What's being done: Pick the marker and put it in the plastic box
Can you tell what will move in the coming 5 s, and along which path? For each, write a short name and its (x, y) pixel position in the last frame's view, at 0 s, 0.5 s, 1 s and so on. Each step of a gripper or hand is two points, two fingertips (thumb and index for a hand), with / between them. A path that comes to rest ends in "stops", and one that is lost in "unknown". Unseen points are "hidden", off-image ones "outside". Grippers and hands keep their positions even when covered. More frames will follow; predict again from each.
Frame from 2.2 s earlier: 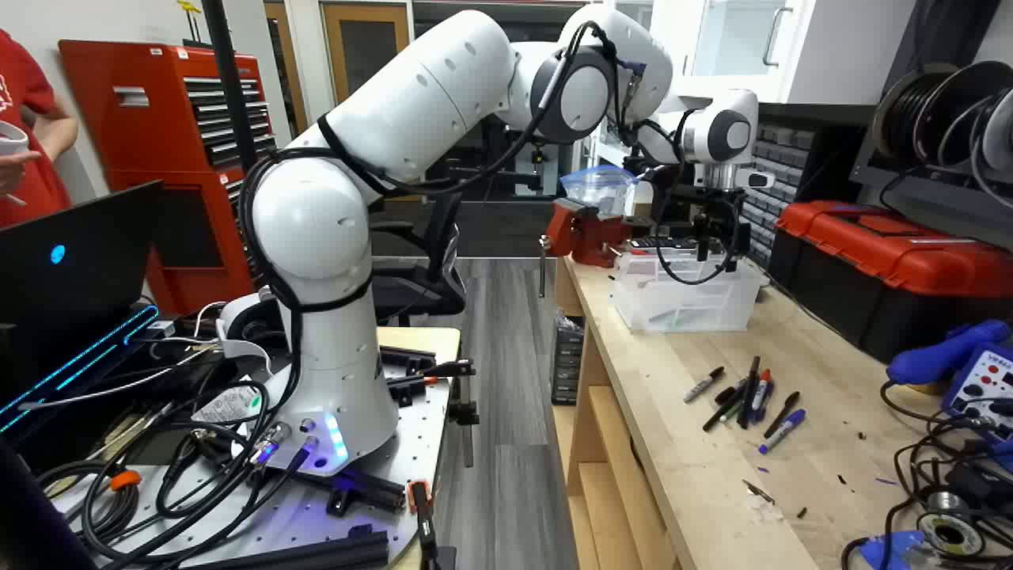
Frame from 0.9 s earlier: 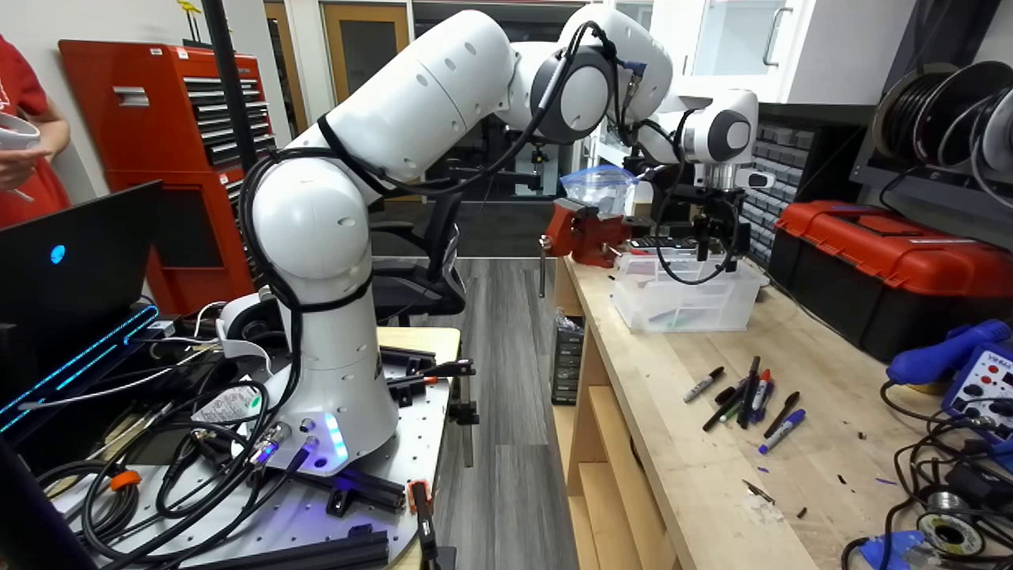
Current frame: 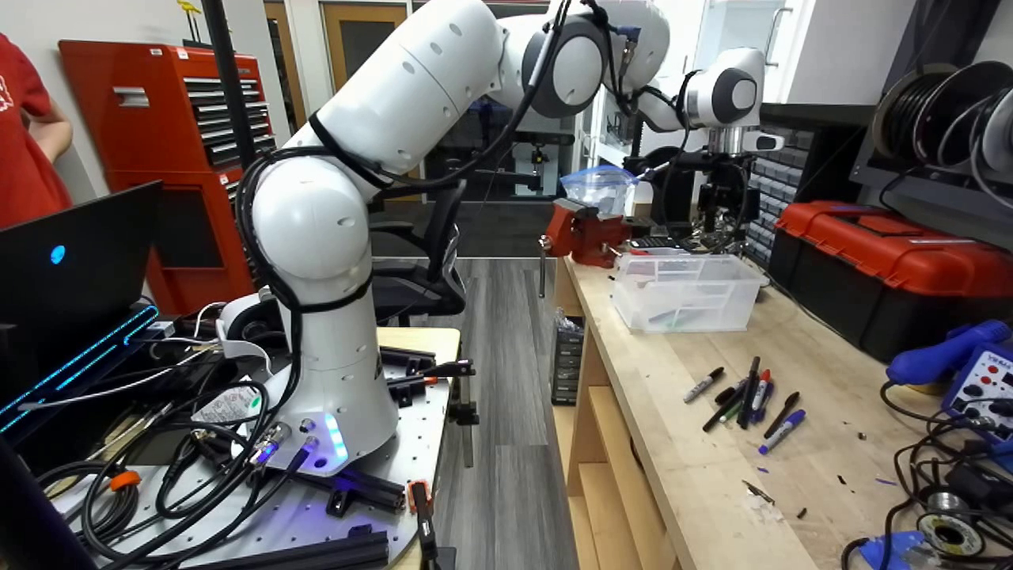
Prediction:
white VR controller: hidden hidden hidden hidden (27, 82) hidden hidden hidden hidden (66, 82) (60, 91)
human hand: outside outside outside outside (28, 78)/(71, 85) outside outside outside outside (70, 78)/(109, 82) (63, 87)/(104, 91)
gripper: (740, 239)/(712, 232) (764, 232)/(729, 226) (763, 234)/(728, 228) (760, 234)/(725, 228) (758, 238)/(723, 232) (771, 242)/(735, 237) (790, 265)/(751, 258) (787, 302)/(744, 288) (745, 329)/(702, 312) stops

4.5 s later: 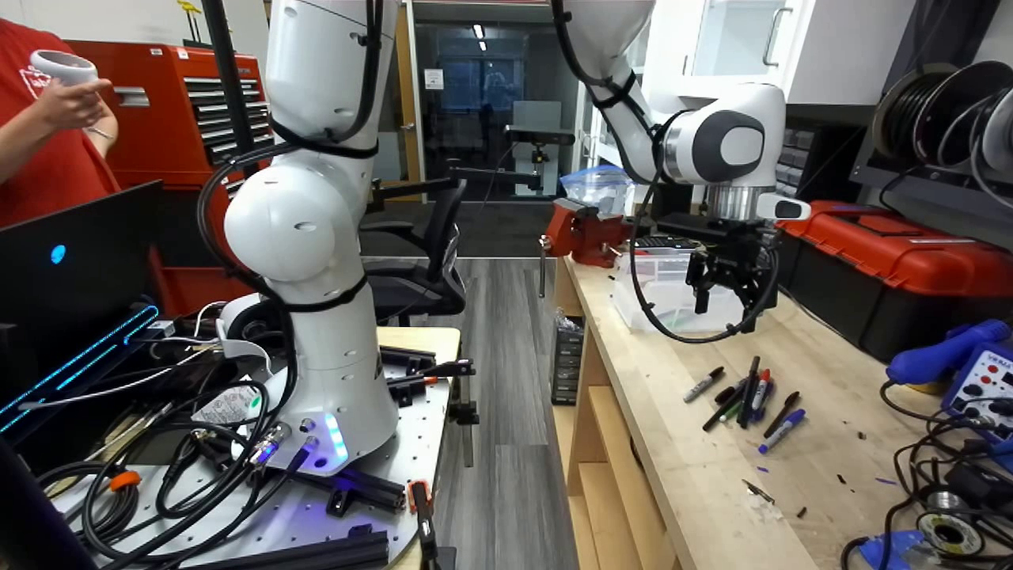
grey marker with black cap: (704, 385) (704, 385) (704, 385) (704, 385) (704, 385) (704, 385) (704, 385) (705, 385) (705, 384) (707, 353) (726, 314)
white VR controller: (66, 82) (60, 92) (60, 109) (70, 130) (77, 139) (77, 148) (70, 156) (57, 153) (41, 121) (55, 78) (105, 66)
human hand: (70, 78)/(109, 82) (62, 87)/(104, 92) (59, 105)/(103, 108) (70, 127)/(112, 129) (78, 136)/(118, 139) (77, 146)/(116, 148) (69, 155)/(107, 156) (55, 151)/(93, 153) (41, 118)/(79, 121) (53, 74)/(91, 81) (103, 60)/(136, 69)
gripper: (746, 331)/(703, 314) (747, 335)/(702, 317) (742, 338)/(694, 322) (740, 351)/(691, 333) (731, 374)/(684, 352) (718, 377)/(673, 355) (711, 392)/(667, 368) (705, 399)/(674, 380) (701, 397)/(691, 390) (698, 363)/(692, 360) (724, 324)/(718, 321)

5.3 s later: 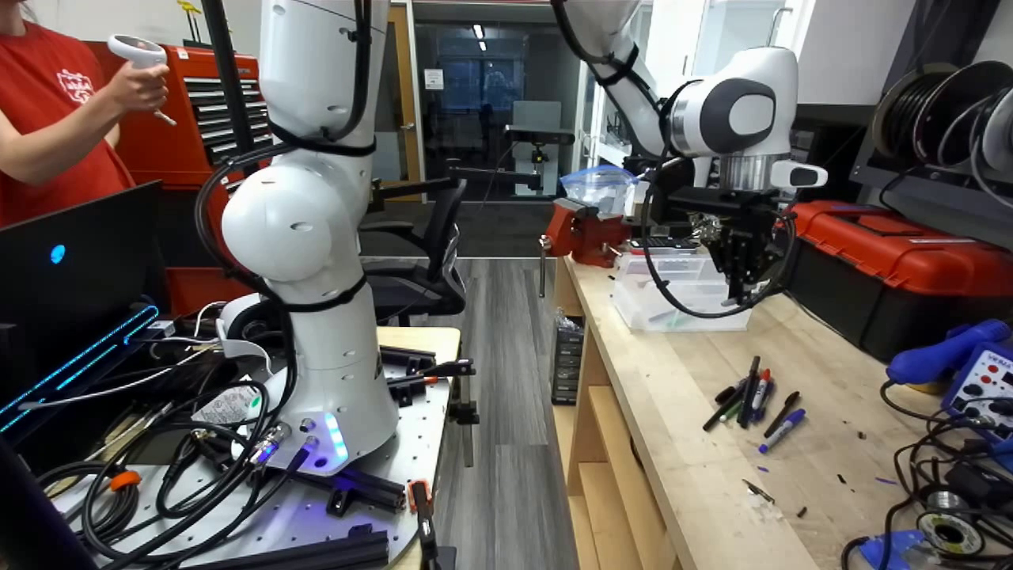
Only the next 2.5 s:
grey marker with black cap: (742, 295) (752, 267) (741, 263) (724, 276) (707, 296) (693, 312)
white VR controller: (141, 67) (175, 74) (184, 73) (175, 68) (158, 62) (144, 57)
human hand: (138, 60)/(168, 68) (173, 71)/(202, 79) (183, 69)/(210, 77) (173, 63)/(201, 71) (155, 57)/(186, 65) (141, 52)/(174, 60)
gripper: (743, 303)/(737, 301) (758, 272)/(753, 271) (746, 269)/(742, 267) (714, 261)/(711, 259) (691, 272)/(686, 269) (699, 271)/(680, 261)

